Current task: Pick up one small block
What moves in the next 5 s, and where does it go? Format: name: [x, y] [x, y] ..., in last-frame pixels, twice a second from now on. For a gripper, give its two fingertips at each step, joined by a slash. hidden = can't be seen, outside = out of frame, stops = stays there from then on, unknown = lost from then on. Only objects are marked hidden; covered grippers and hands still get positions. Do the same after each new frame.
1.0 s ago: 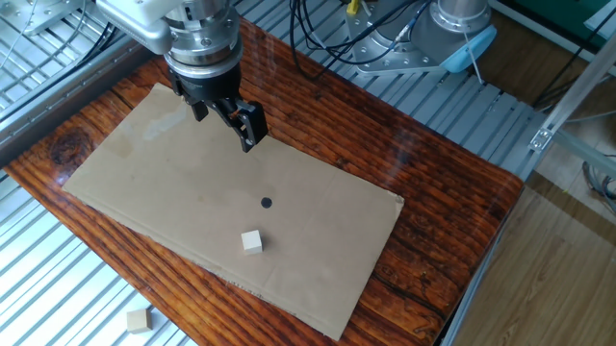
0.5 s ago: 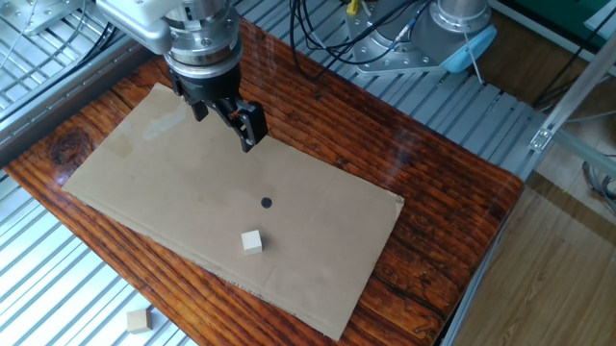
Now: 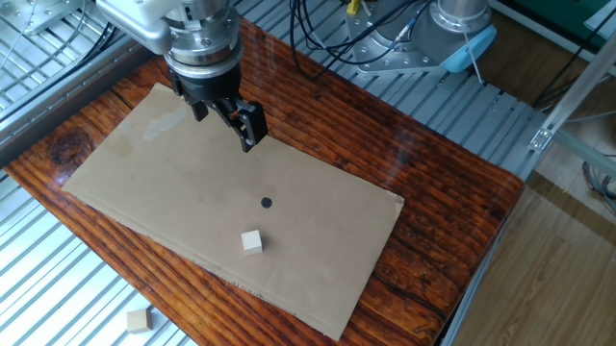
gripper: [247, 143]/[205, 115] [222, 147]/[221, 147] [214, 164]/[213, 164] [208, 164]/[208, 163] [218, 177]/[218, 177] [213, 176]/[213, 176] [231, 197]/[230, 197] [259, 208]/[229, 192] [258, 212]/[222, 199] [249, 219]/[212, 207] [257, 219]/[216, 206]

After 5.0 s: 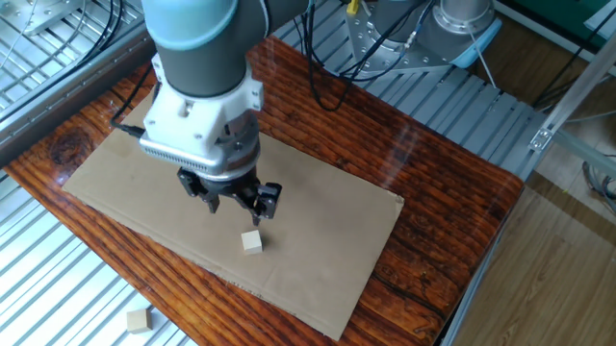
small wooden block: [251, 242] [251, 242] [251, 242] [251, 242] [254, 242] [249, 241] [222, 232] [200, 230] [190, 235] [184, 228] [176, 217]
gripper: [258, 219]/[216, 206] [264, 238]/[218, 226] [263, 247]/[224, 239] [266, 249]/[228, 242] [264, 240]/[248, 239] [252, 237]/[252, 237] [227, 229]/[227, 229] [203, 220]/[203, 220] [196, 229]/[196, 228] [188, 221]/[188, 221] [184, 211]/[183, 211]

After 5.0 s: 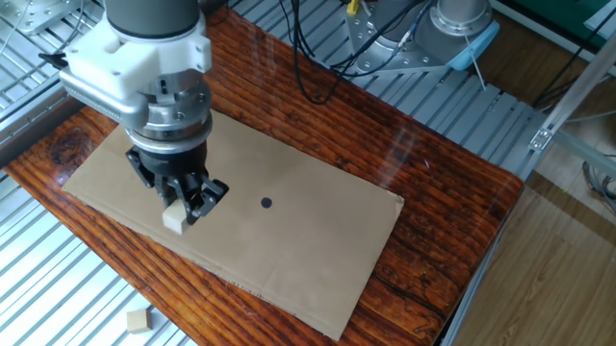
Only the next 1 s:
small wooden block: [176, 217] [185, 206] [187, 201]
gripper: [184, 210]/[184, 210] [192, 200]/[191, 199] [192, 195]/[192, 194]

